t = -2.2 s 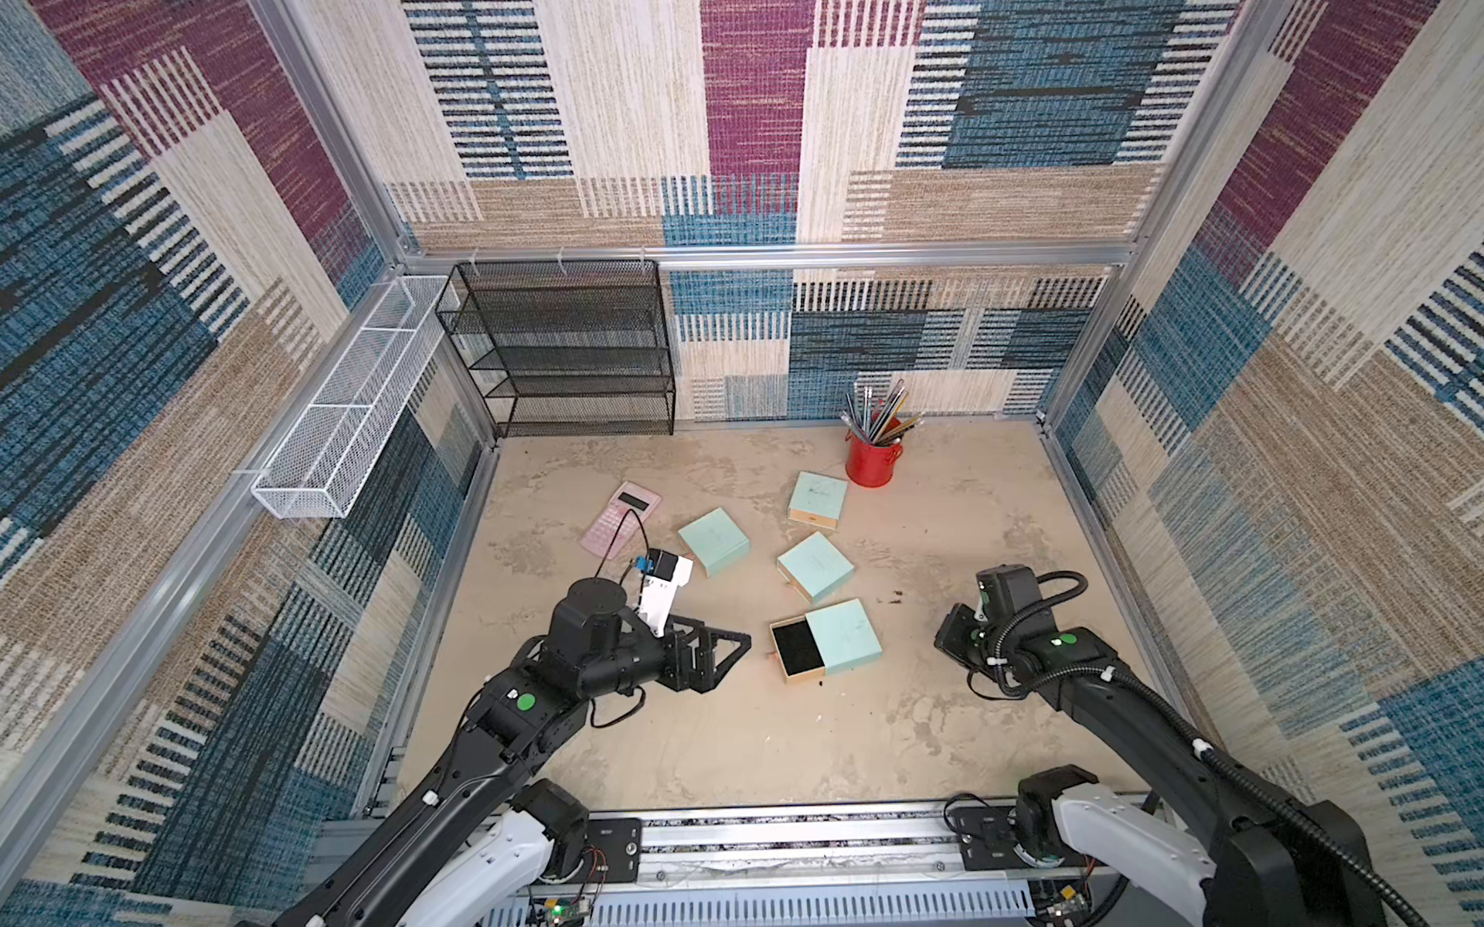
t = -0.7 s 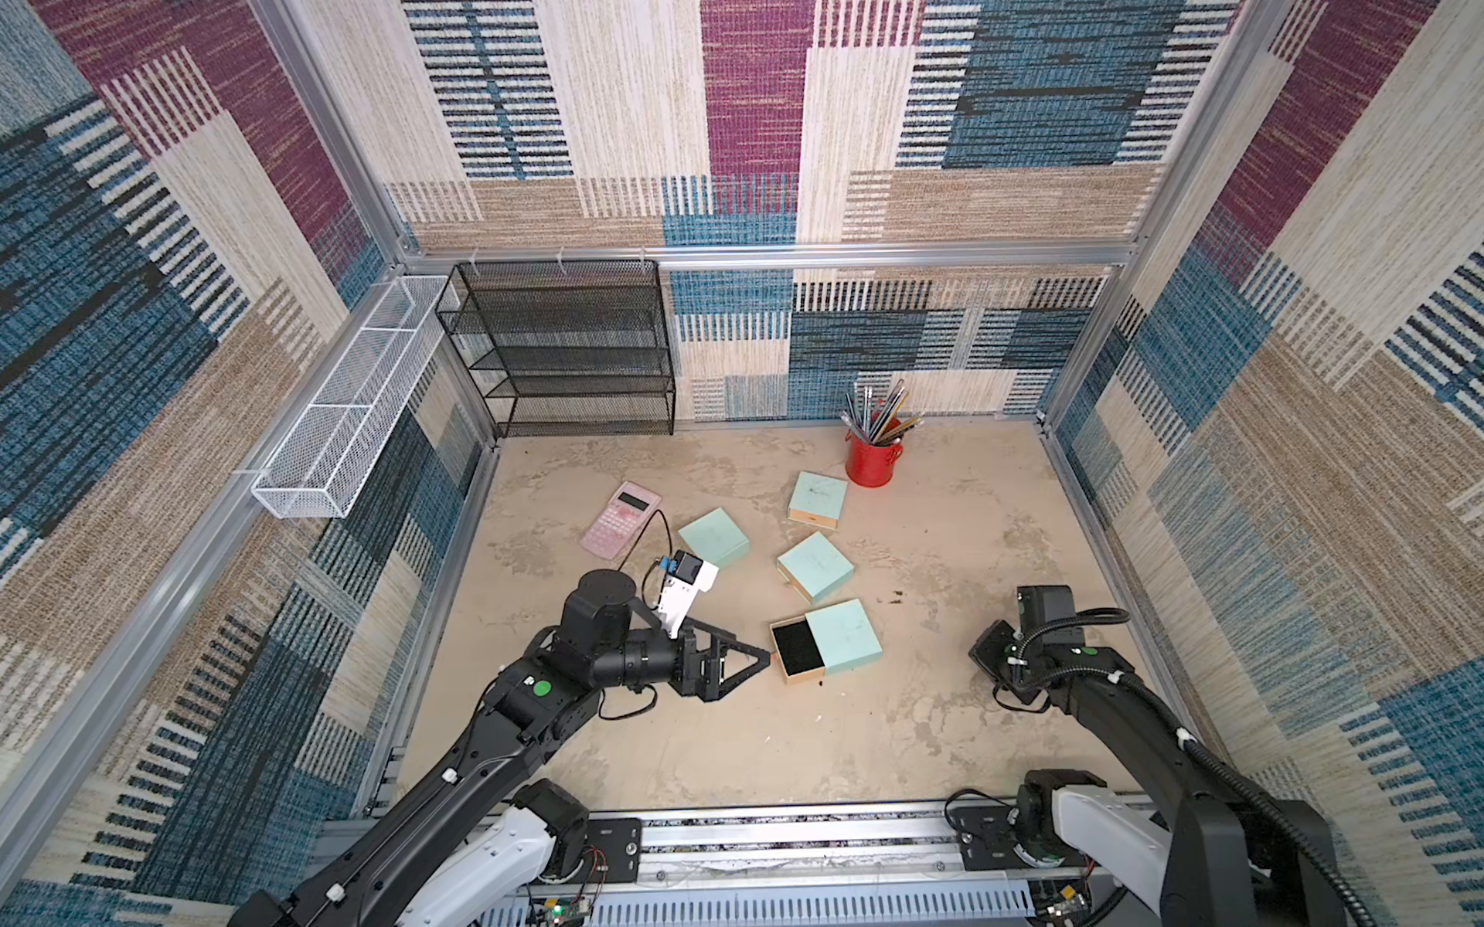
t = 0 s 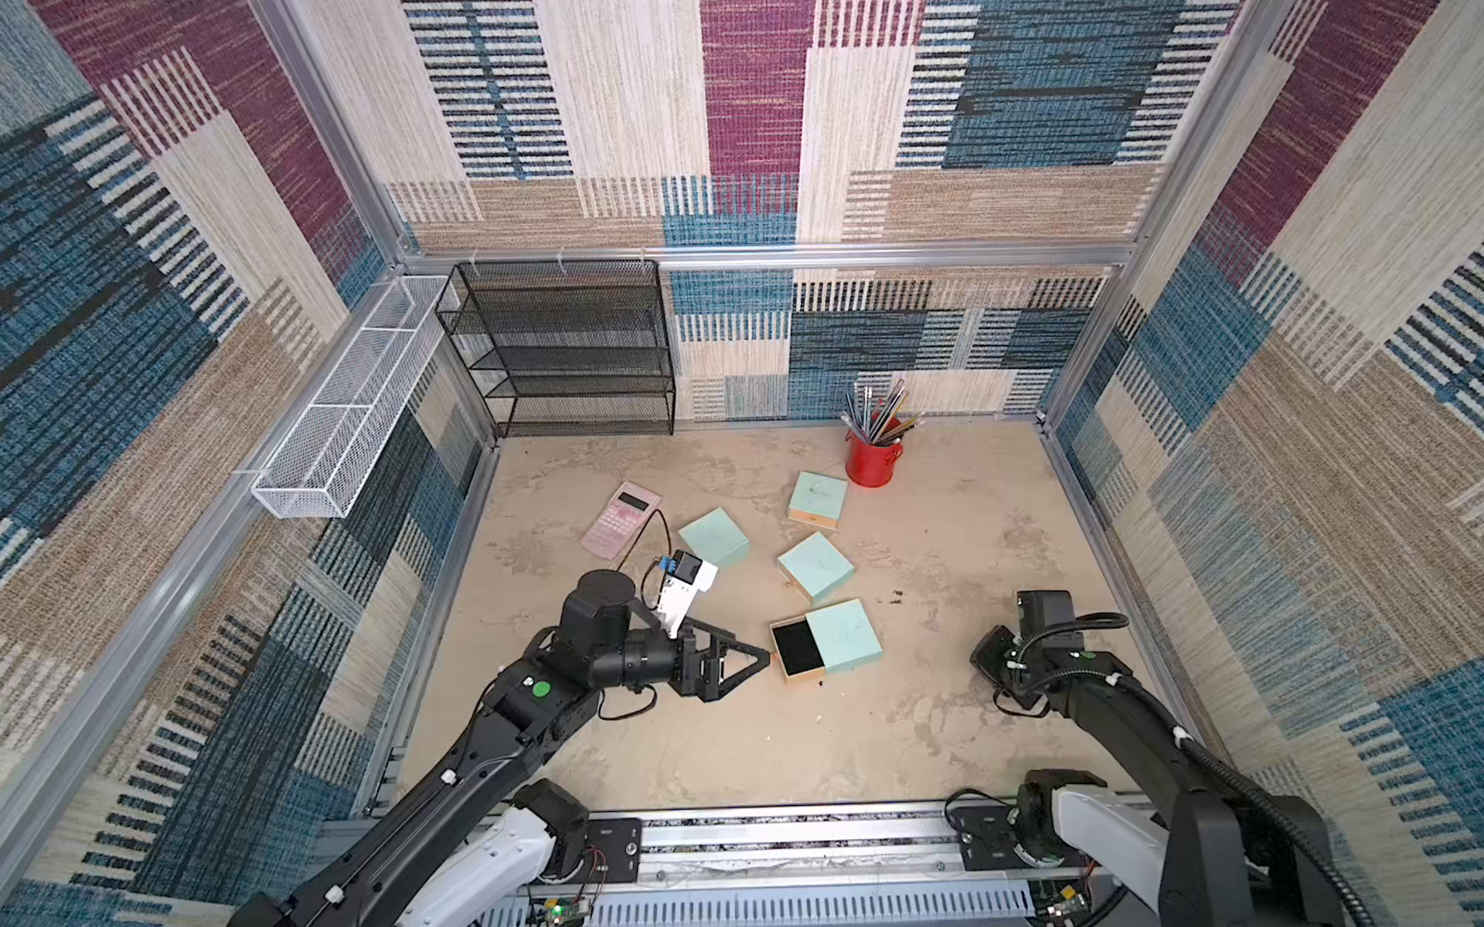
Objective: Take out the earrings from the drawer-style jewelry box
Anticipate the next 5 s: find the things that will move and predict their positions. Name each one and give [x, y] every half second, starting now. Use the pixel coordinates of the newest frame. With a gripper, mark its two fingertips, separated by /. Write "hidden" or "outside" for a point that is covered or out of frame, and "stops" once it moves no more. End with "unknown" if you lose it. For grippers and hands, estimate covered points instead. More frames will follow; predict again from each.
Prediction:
mint drawer-style jewelry box: [826, 640] [826, 640] [826, 640] [826, 640] [826, 640] [827, 640] [834, 641] [841, 643] [849, 644] stops
robot's left gripper: [736, 639]/[768, 658] [735, 639]/[767, 658] [735, 639]/[767, 658] [735, 639]/[767, 658] [728, 645]/[768, 641] [756, 653]/[794, 631] [787, 642]/[822, 620] [799, 637]/[833, 615] [819, 635]/[851, 612] [824, 636]/[856, 612] [805, 614]/[842, 603]
robot's right gripper: [978, 660]/[984, 666] [976, 657]/[985, 666] [978, 644]/[993, 658] [971, 627]/[994, 650] [884, 596]/[930, 616] [850, 613]/[885, 630] [843, 610]/[875, 627] [844, 615]/[874, 634] [845, 618]/[875, 637] [847, 610]/[880, 629] [875, 592]/[900, 604]

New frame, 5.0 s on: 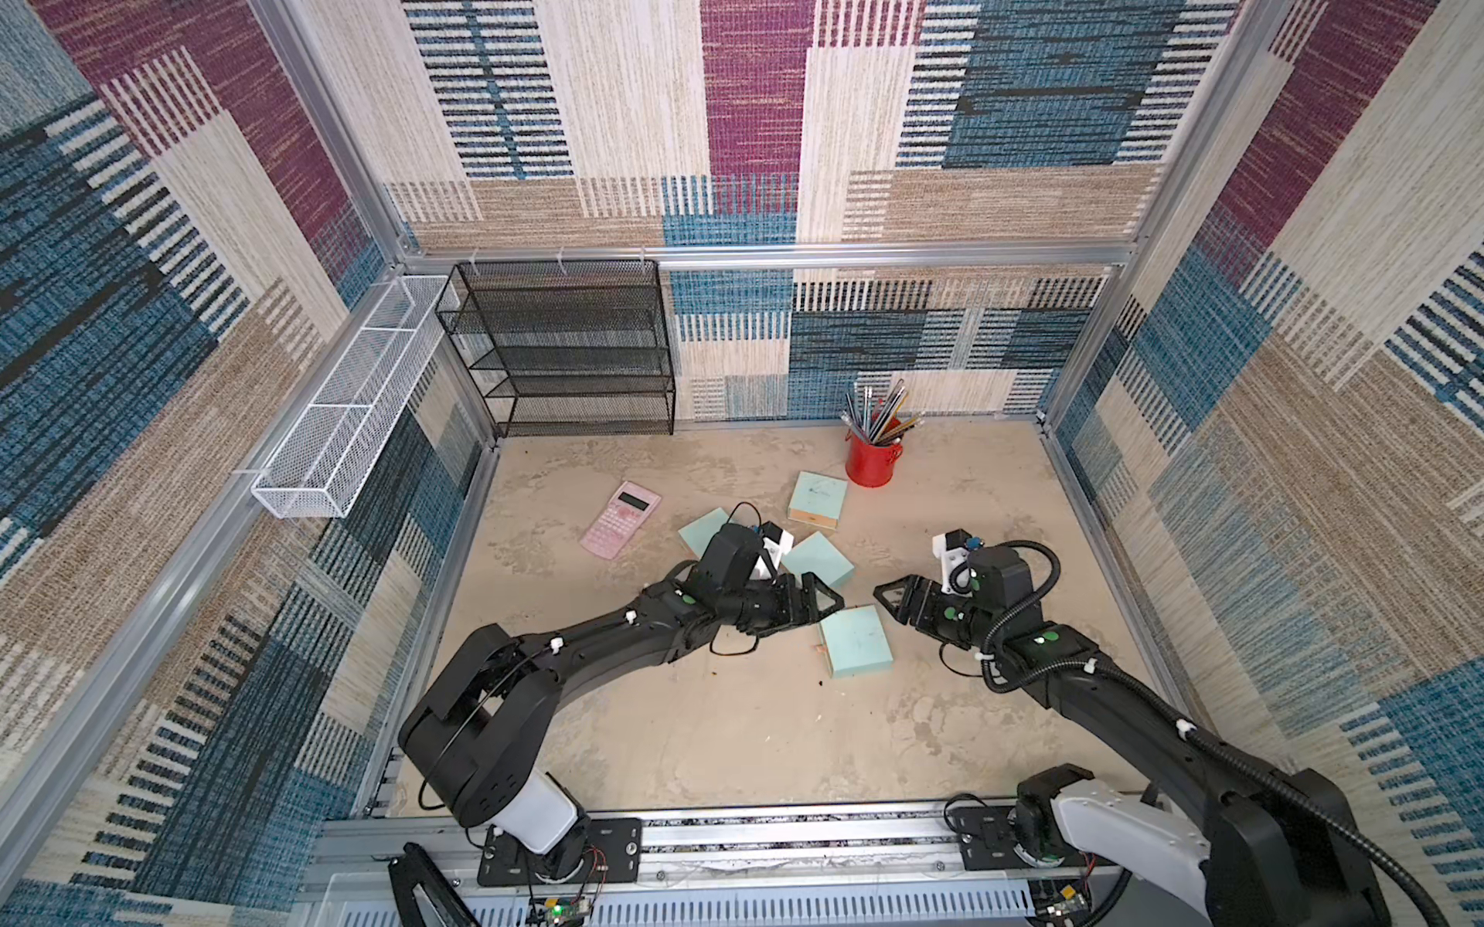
mint drawer-style jewelry box: [856, 642] [856, 642] [856, 642] [852, 640] [851, 634] [856, 632] [861, 631] [888, 616] [924, 611] [952, 610] [974, 610]
robot's left gripper: [805, 614]/[842, 603] [841, 602]/[871, 603] [840, 604]/[871, 607] [820, 616]/[849, 614] [817, 630]/[844, 625] [817, 636]/[841, 628] [830, 636]/[853, 628] [860, 631]/[884, 623] [895, 624]/[919, 617] [933, 622]/[958, 616] [947, 624]/[972, 618]
robot's right gripper: [875, 592]/[900, 604] [879, 671]/[883, 672] [885, 680]/[887, 682] [882, 651]/[886, 653] [879, 614]/[886, 618] [861, 618]/[892, 633] [848, 615]/[884, 636] [875, 587]/[912, 613] [909, 583]/[948, 611] [949, 578]/[986, 611] [962, 576]/[999, 611]

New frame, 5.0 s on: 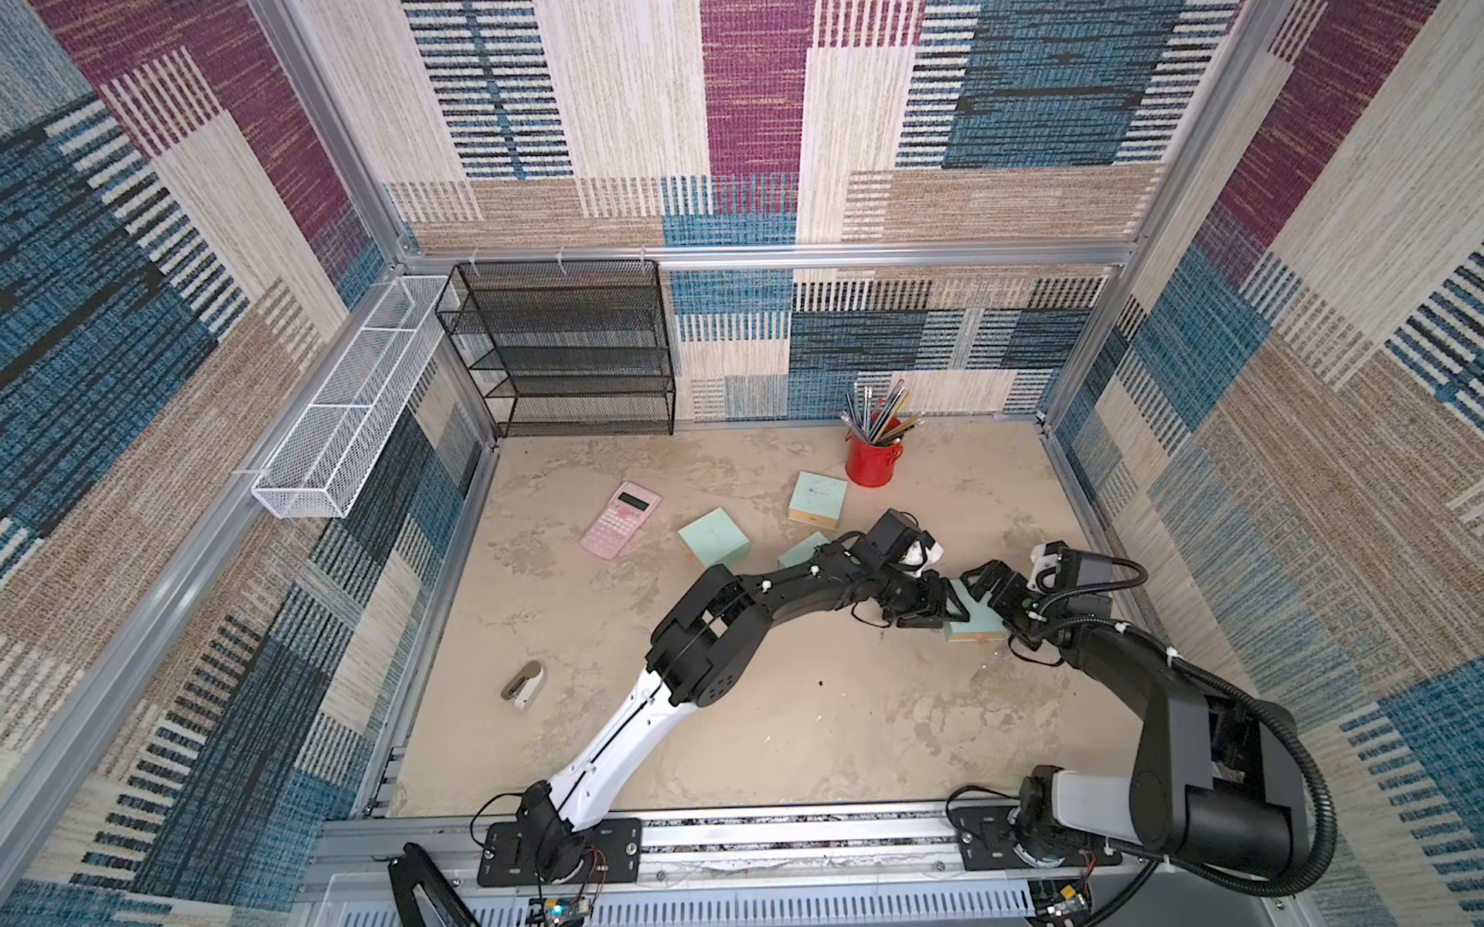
mint drawer-style jewelry box: [816, 565] [816, 565] [816, 565] [816, 565] [816, 570] [816, 578] [813, 600] [800, 620] [788, 619] stops
robot's left gripper: [947, 624]/[972, 618] [935, 615]/[960, 609] [874, 567]/[897, 560] [792, 525]/[816, 516] [794, 549]/[817, 541] [794, 573]/[816, 563] [787, 611]/[809, 601] [777, 633]/[800, 622] [760, 640]/[783, 628] [759, 654]/[782, 640] [767, 572]/[794, 559]
robot's right gripper: [962, 576]/[999, 611] [968, 574]/[1005, 611] [943, 518]/[984, 542] [836, 573]/[870, 593] [819, 566]/[850, 588] [812, 571]/[845, 587] [802, 610]/[837, 621] [790, 631]/[827, 637] [779, 633]/[819, 636] [802, 624]/[840, 631] [817, 655]/[823, 656]

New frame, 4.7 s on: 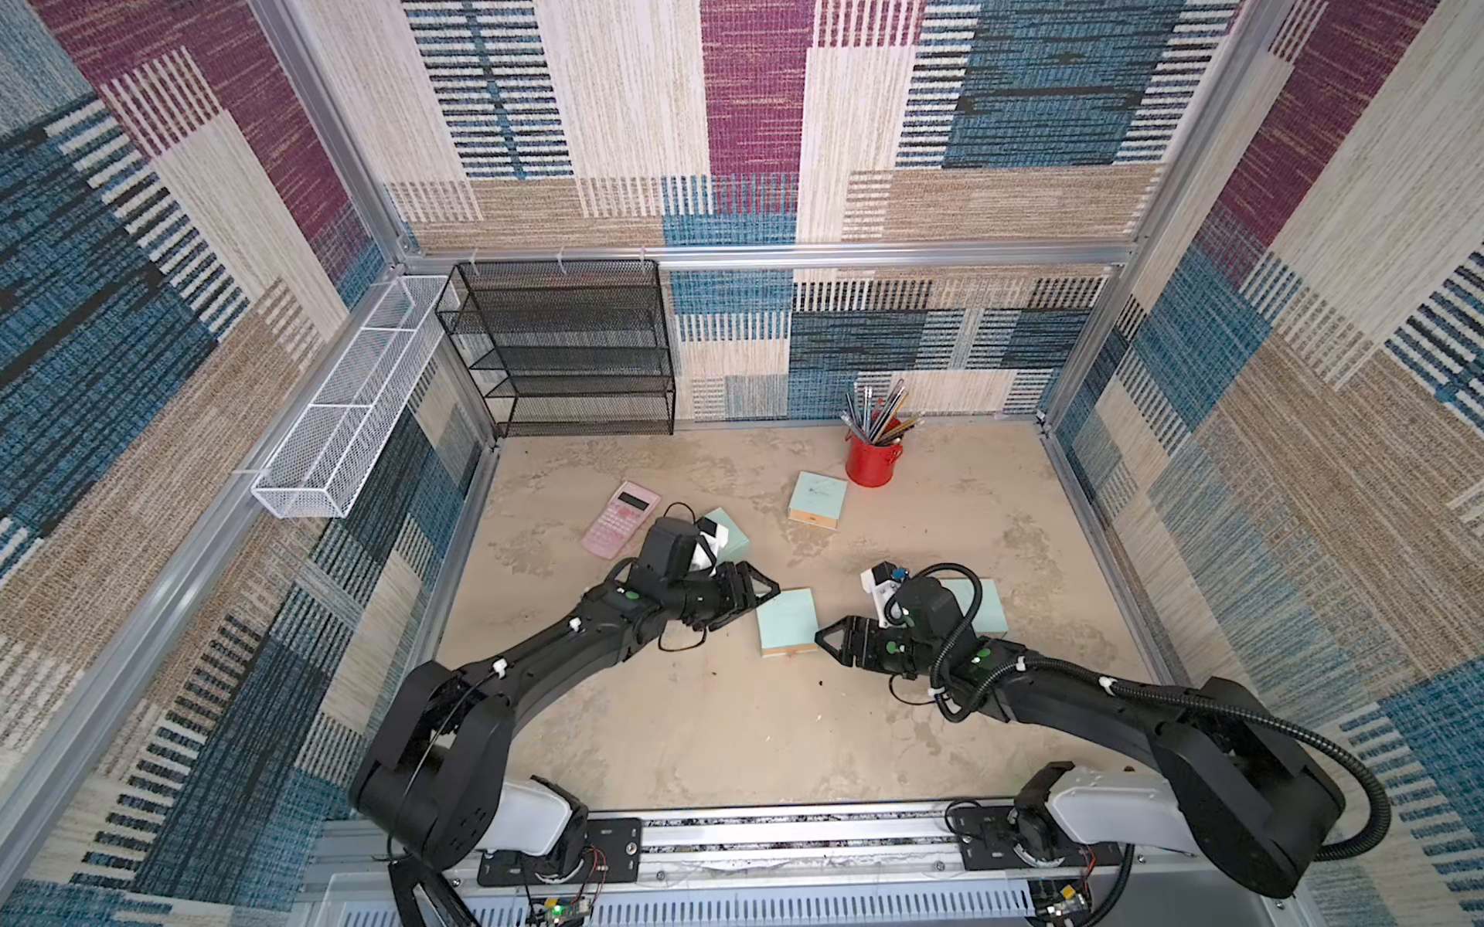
mint drawer-style jewelry box: [786, 619] [779, 622] [773, 625] [769, 626] [768, 627] [768, 628] [768, 628] [768, 637] [773, 645] stops
robot's left gripper: [754, 604]/[779, 590] [769, 575]/[797, 563] [755, 607]/[785, 597] [726, 601]/[756, 590] [758, 612]/[784, 598] [759, 612]/[786, 597] [754, 618]/[789, 598] [759, 616]/[790, 598] [766, 634]/[797, 616] stops
robot's right gripper: [816, 638]/[842, 644] [815, 652]/[818, 652] [809, 631]/[811, 632] [814, 615]/[825, 617] [805, 624]/[818, 628] [800, 628]/[811, 632] [797, 631]/[801, 633] [798, 643]/[799, 643] [805, 657]/[805, 658] [809, 654]/[810, 654] [820, 655]/[821, 655]

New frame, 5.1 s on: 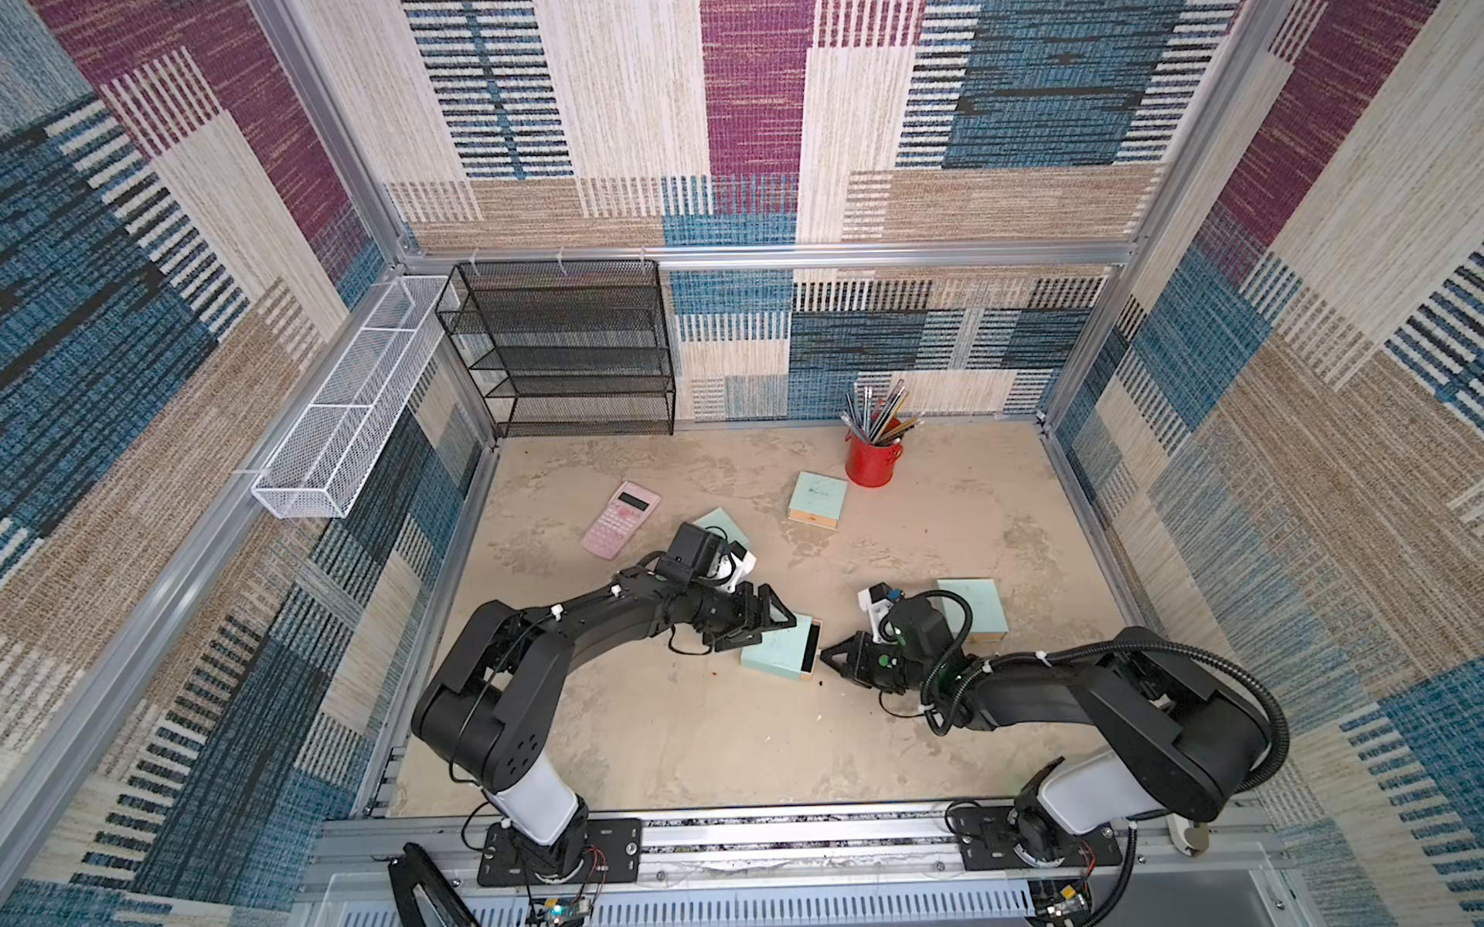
robot's left gripper: [761, 638]/[793, 623] [759, 639]/[792, 624] [759, 639]/[792, 624] [761, 639]/[794, 624] [766, 618]/[797, 604] [715, 598]/[761, 610] [703, 606]/[750, 622] stops
robot's right gripper: [823, 655]/[824, 656] [838, 660]/[839, 661] [848, 662]/[848, 663] [849, 655]/[856, 659] [837, 600]/[852, 604] [817, 628]/[831, 629] [811, 637]/[827, 639] [814, 641]/[827, 642] [816, 638]/[824, 639] [814, 628]/[821, 628] [878, 638]/[885, 641]

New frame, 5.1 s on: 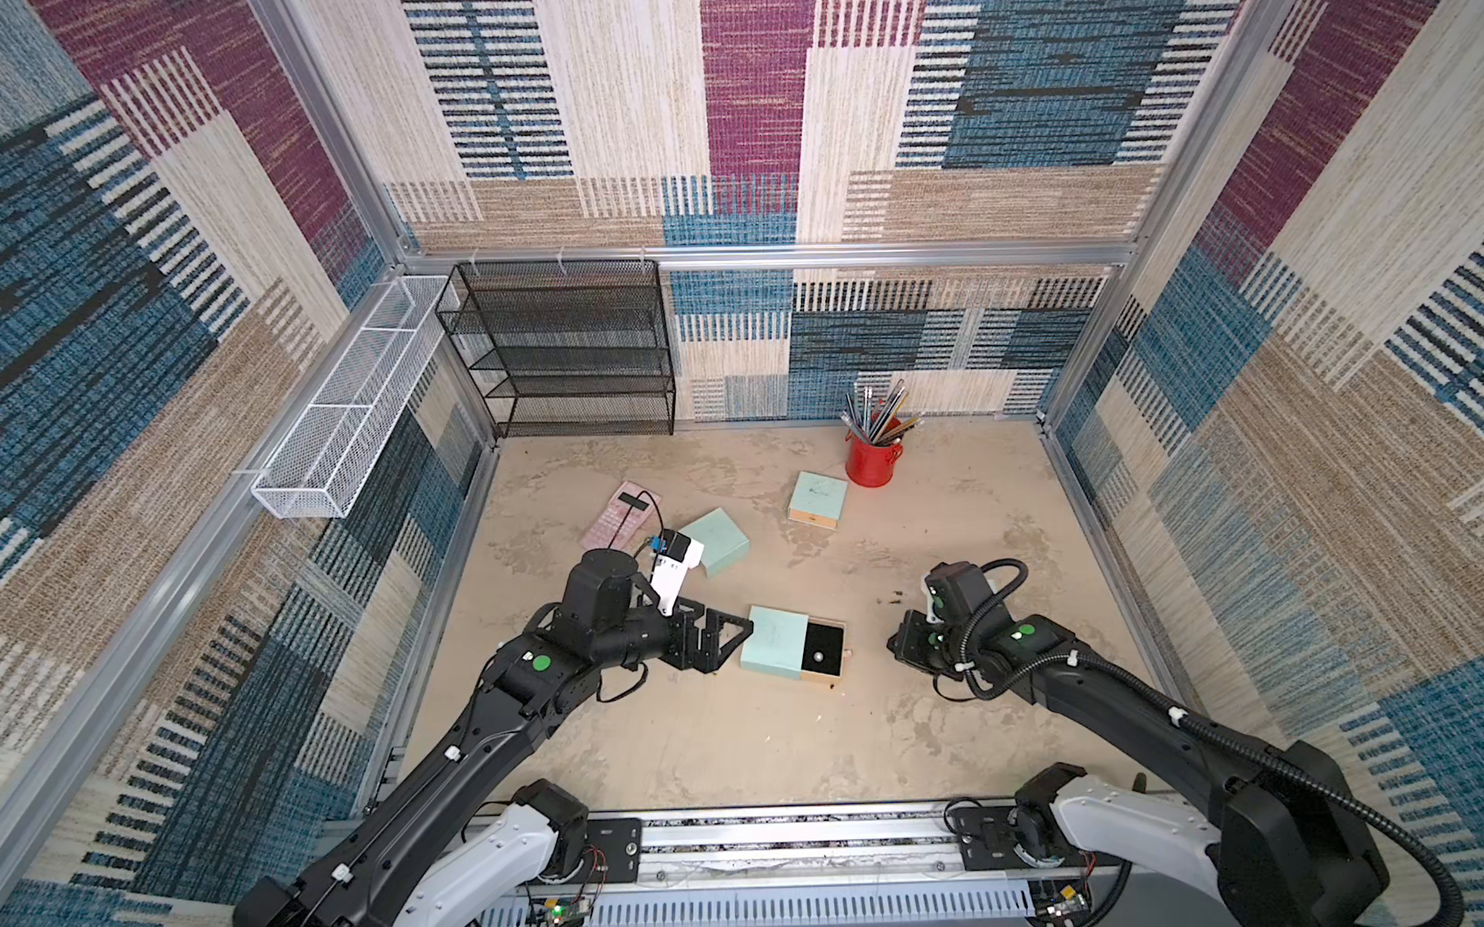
robot's right gripper: [889, 645]/[895, 647] [915, 670]/[922, 674] [915, 665]/[921, 669] [914, 663]/[921, 666] [912, 661]/[922, 666] [914, 657]/[926, 664] [911, 641]/[928, 649] [872, 616]/[893, 621] [815, 650]/[836, 648] [811, 660]/[828, 658] [812, 656]/[824, 654]

